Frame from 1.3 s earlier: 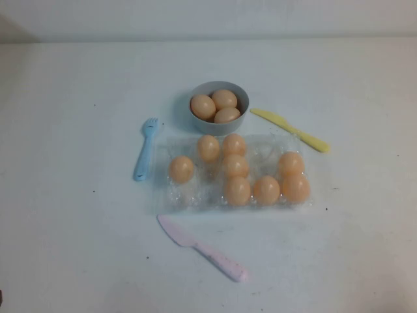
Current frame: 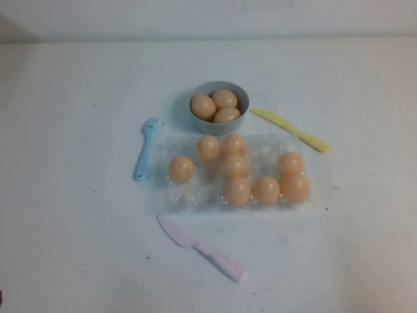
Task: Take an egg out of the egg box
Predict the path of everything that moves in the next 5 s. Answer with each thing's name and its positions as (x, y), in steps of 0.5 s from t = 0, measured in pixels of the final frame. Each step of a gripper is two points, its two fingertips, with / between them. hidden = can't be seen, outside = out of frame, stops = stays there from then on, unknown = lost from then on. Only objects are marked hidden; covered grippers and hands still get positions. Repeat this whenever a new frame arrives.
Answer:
brown egg: (291, 165) (291, 165) (291, 165) (291, 165) (291, 165) (291, 165) (293, 162) (296, 162) (298, 164) (291, 140) (281, 119)
brown egg: (181, 170) (181, 170) (181, 170) (181, 170) (181, 170) (181, 170) (183, 170) (186, 171) (186, 173) (187, 175) (188, 177)
brown egg: (238, 191) (238, 191) (238, 191) (238, 191) (238, 191) (238, 191) (240, 190) (244, 190) (245, 192) (247, 189) (249, 186)
brown egg: (267, 190) (267, 190) (267, 190) (267, 190) (267, 190) (267, 190) (270, 188) (273, 189) (274, 191) (275, 185) (276, 181)
brown egg: (296, 188) (296, 188) (296, 188) (296, 188) (296, 188) (296, 188) (298, 185) (302, 185) (303, 188) (303, 179) (303, 172)
robot's right gripper: outside outside (412, 154)/(412, 154) (354, 142)/(356, 141) (303, 150)/(321, 138) (281, 160)/(307, 147) (277, 164)/(305, 153) (281, 161)/(311, 152) (284, 164)/(309, 157) (284, 143)/(304, 138) (271, 113)/(291, 109)

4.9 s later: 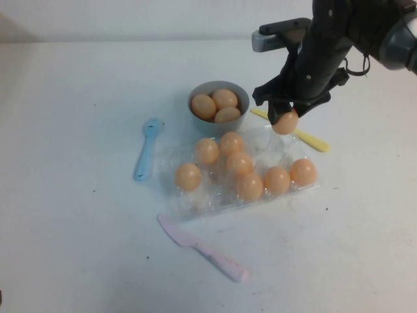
brown egg: (285, 121) (261, 110) (237, 99) stops
robot's right gripper: (274, 119)/(294, 114) (241, 91)/(260, 87) (218, 90)/(242, 86) (214, 71)/(233, 66) outside outside (318, 34)/(318, 34) outside outside outside outside

